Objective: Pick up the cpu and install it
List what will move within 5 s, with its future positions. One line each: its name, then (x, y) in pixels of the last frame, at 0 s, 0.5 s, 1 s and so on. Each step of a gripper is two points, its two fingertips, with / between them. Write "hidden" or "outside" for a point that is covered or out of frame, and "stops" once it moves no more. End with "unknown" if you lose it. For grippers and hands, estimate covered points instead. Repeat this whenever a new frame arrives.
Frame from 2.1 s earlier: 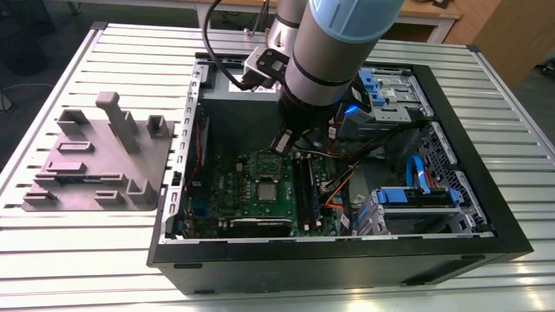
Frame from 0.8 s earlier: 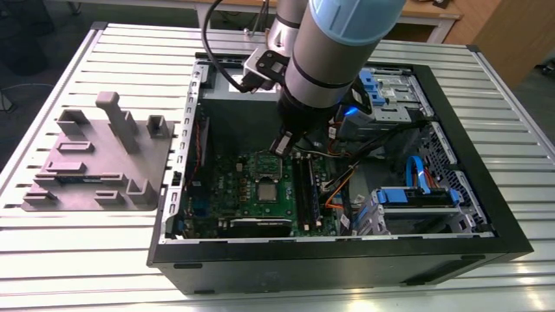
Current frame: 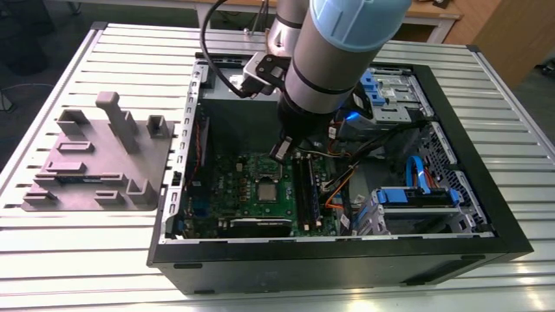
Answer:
metal CPU socket load plate: (267, 165) (267, 166) (267, 167) (267, 169) (267, 172) (267, 189) stops
gripper: (288, 153)/(288, 153) (288, 155)/(288, 156) (288, 158)/(288, 158) (289, 160)/(289, 160) (289, 162)/(289, 162) (289, 163)/(289, 164) stops

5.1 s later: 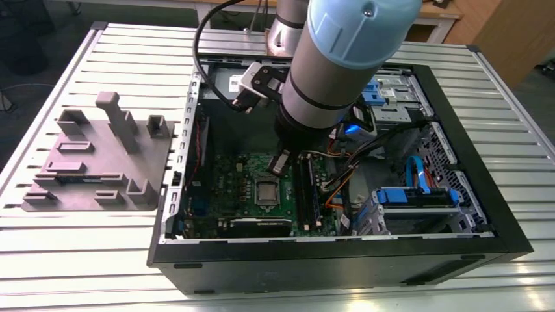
gripper: (286, 164)/(286, 164) (287, 164)/(287, 164) (287, 163)/(287, 163) (287, 163)/(287, 163) (287, 163)/(287, 163) (292, 162)/(292, 162) (294, 161)/(294, 161) (294, 160)/(294, 160) (295, 157)/(295, 157) stops

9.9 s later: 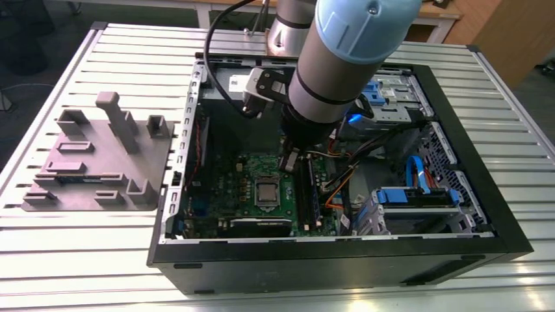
gripper: (290, 161)/(290, 161) (290, 161)/(290, 161) (290, 161)/(290, 161) (289, 162)/(289, 162) (288, 164)/(288, 164) (289, 168)/(289, 168) (288, 169)/(288, 169) (287, 171)/(287, 171) (288, 176)/(288, 176) stops

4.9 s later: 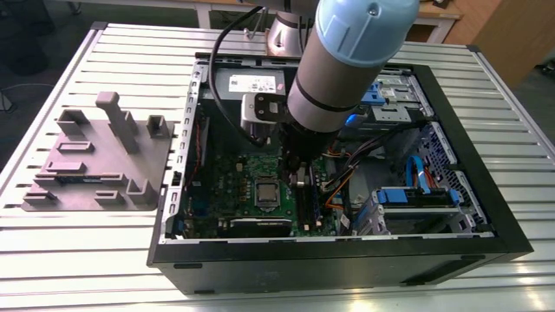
gripper: (288, 178)/(288, 178) (288, 179)/(288, 179) (289, 183)/(289, 183) (289, 186)/(289, 186) (289, 187)/(289, 187) (289, 187)/(289, 188) (289, 189)/(289, 189) (290, 191)/(290, 191) (290, 194)/(290, 194) (290, 196)/(290, 196) (290, 199)/(290, 199)

